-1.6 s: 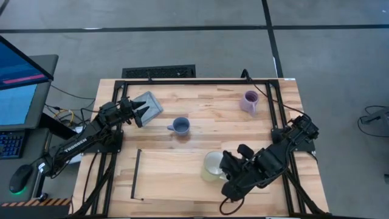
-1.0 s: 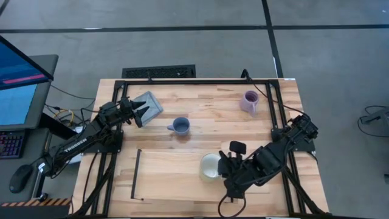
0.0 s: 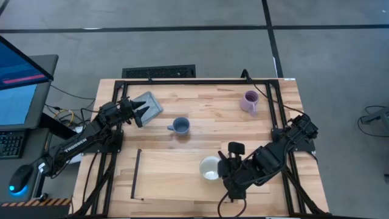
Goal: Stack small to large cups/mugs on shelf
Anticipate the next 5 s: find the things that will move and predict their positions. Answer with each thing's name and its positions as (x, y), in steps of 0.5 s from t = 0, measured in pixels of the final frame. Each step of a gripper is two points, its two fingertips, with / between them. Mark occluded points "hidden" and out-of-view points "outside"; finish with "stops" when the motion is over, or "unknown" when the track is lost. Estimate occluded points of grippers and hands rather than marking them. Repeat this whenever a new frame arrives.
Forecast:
white mug: (211, 168) (210, 168) (209, 168) (209, 168) (209, 170) (208, 169) (207, 168) (206, 169) (202, 171) stops

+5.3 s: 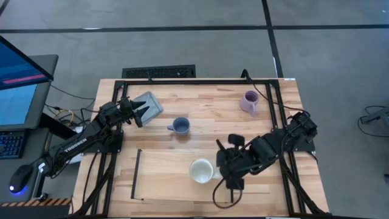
robot's right gripper: (225, 167)/(226, 159) (232, 131)/(232, 123) (243, 95)/(246, 87) (254, 73)/(259, 67) (257, 65)/(263, 61) (260, 74)/(266, 71) (263, 85)/(269, 84) (260, 93)/(265, 92) (256, 101)/(262, 100) (254, 103)/(260, 102) (252, 106)/(258, 105)

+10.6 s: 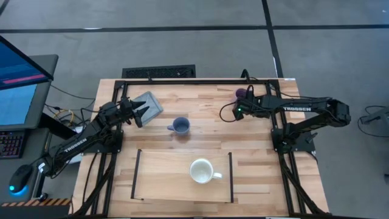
purple ribbed mug: (240, 99) (233, 96) (222, 93) (217, 98) (202, 107) (186, 118) (177, 133) (173, 143) (168, 154) (168, 157) (170, 159)
robot's right gripper: (246, 106)/(248, 105) (241, 103)/(243, 102) (232, 100)/(234, 98) (229, 104)/(230, 102) (213, 109)/(215, 106) (201, 118)/(201, 115) (192, 134)/(192, 130) (184, 140)/(185, 137) (180, 152)/(180, 149) (182, 160)/(182, 157) (183, 155)/(184, 152)

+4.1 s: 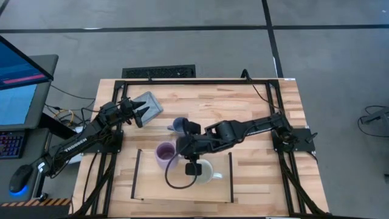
purple ribbed mug: (167, 156) (168, 157) (171, 159) (174, 161) (174, 159) (173, 160) (174, 164) (174, 167) (175, 169) (177, 172) (178, 173)
robot's right gripper: (181, 153)/(181, 150) (182, 161)/(182, 157) (184, 155)/(184, 152) (187, 158)/(187, 154) (187, 154)/(186, 151) (187, 155)/(186, 152) (186, 158)/(185, 155) (187, 162)/(186, 159) stops

